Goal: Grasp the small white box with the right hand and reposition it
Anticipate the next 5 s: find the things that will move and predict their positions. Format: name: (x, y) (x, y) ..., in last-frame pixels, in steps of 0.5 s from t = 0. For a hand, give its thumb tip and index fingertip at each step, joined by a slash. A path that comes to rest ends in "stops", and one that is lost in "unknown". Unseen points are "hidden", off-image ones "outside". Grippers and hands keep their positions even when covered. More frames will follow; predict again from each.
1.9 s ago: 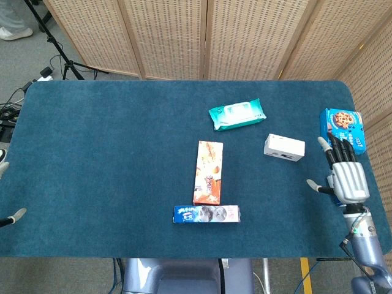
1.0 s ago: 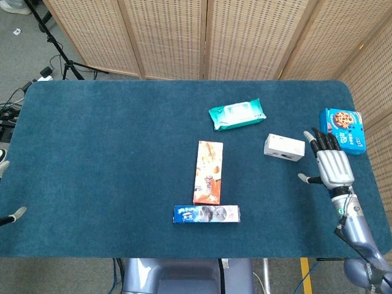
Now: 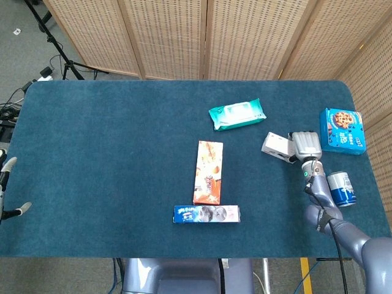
small white box: (281, 148) (286, 166) (293, 186) (289, 190) (288, 190) (288, 190) (288, 190) (289, 192) (285, 187) (270, 178) (263, 168)
right robot hand: (290, 160)/(290, 135) (293, 177)/(292, 151) (301, 197)/(298, 170) (298, 199)/(292, 174) (291, 205)/(279, 172) (280, 206)/(267, 168) (272, 202)/(263, 170) (271, 199)/(264, 173) (266, 194)/(261, 172) (256, 185)/(255, 165) (257, 174)/(260, 154)

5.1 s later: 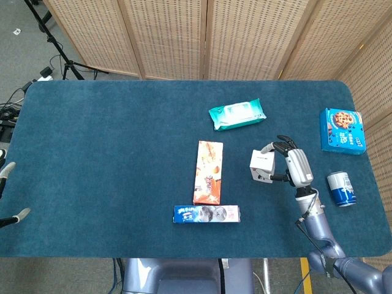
small white box: (263, 166) (266, 168) (272, 160) (272, 163) (272, 163) (272, 163) (272, 163) (268, 162) (271, 154) (280, 156) (277, 169)
right robot hand: (258, 171)/(262, 152) (262, 171)/(268, 153) (271, 167)/(275, 139) (268, 177)/(275, 138) (273, 179)/(257, 142) (274, 176)/(253, 146) (271, 172)/(256, 150) (268, 170)/(255, 151) (276, 161)/(273, 145) (286, 163)/(288, 147) (283, 171)/(284, 156)

